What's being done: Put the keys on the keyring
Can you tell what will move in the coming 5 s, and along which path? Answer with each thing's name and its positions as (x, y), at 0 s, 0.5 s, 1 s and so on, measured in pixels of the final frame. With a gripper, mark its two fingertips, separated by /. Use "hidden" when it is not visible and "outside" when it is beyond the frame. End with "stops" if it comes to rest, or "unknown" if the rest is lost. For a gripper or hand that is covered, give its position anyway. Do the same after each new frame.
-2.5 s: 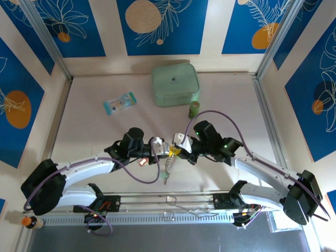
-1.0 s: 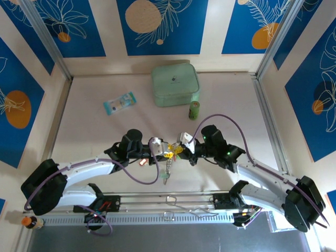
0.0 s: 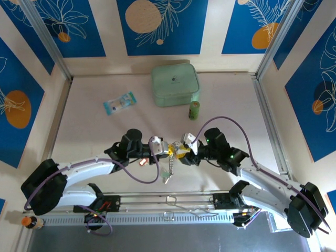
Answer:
robot's right gripper: (178, 156)/(180, 148) (177, 151)/(178, 148) (177, 151)/(178, 150) (176, 152)/(177, 151) (175, 152)/(177, 148) (175, 151)/(175, 151) (175, 152)/(175, 152) (173, 153)/(173, 153) (176, 155)/(177, 149) (175, 154)/(176, 151) (174, 156)/(175, 153)

